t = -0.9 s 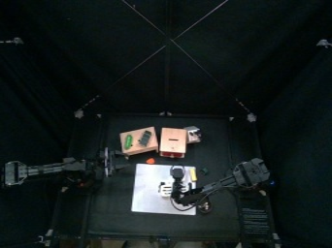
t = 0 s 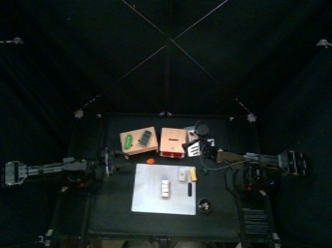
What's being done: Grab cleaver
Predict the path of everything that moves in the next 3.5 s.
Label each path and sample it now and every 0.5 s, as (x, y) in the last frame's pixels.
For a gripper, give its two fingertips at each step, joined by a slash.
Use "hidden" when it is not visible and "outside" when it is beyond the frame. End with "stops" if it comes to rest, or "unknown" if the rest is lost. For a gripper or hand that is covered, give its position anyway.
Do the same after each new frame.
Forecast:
right gripper: (183, 147)/(190, 136) (183, 141)/(195, 134) (189, 140)/(197, 135) (192, 138)/(196, 136) (193, 138)/(196, 136) (194, 138)/(197, 136) (195, 138)/(198, 136) (196, 141)/(199, 139)

